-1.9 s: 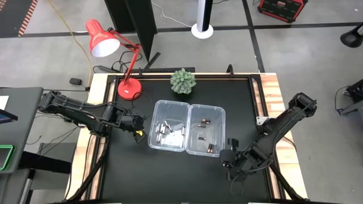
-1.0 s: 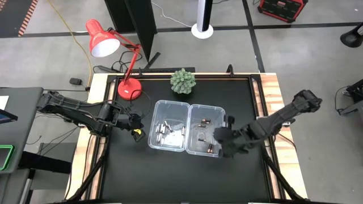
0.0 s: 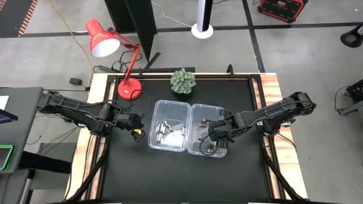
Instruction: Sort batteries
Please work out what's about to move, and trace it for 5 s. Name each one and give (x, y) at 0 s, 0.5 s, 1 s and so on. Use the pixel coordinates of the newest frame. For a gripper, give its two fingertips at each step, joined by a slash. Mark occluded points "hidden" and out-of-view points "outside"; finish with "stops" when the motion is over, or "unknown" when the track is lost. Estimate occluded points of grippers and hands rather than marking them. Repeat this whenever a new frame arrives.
robot's right gripper: (217, 131)/(218, 128) (216, 130)/(216, 127) (220, 139)/(220, 137) (220, 134)/(220, 132) (217, 118)/(217, 115) (223, 114)/(223, 112) (217, 118)/(218, 116) (235, 116)/(236, 116) (231, 117)/(231, 117) (226, 112)/(226, 112) (224, 111)/(224, 111)

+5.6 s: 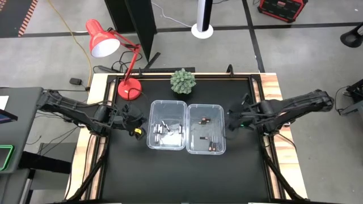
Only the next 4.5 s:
robot's left gripper: (148, 121)/(148, 121) (156, 120)/(156, 120) (148, 117)/(148, 117) (145, 119)/(145, 119) (145, 123)/(145, 123) stops
robot's right gripper: (227, 109)/(227, 108) (218, 128)/(218, 128) (227, 124)/(227, 124) (230, 125)/(230, 125) (230, 129)/(230, 129) stops

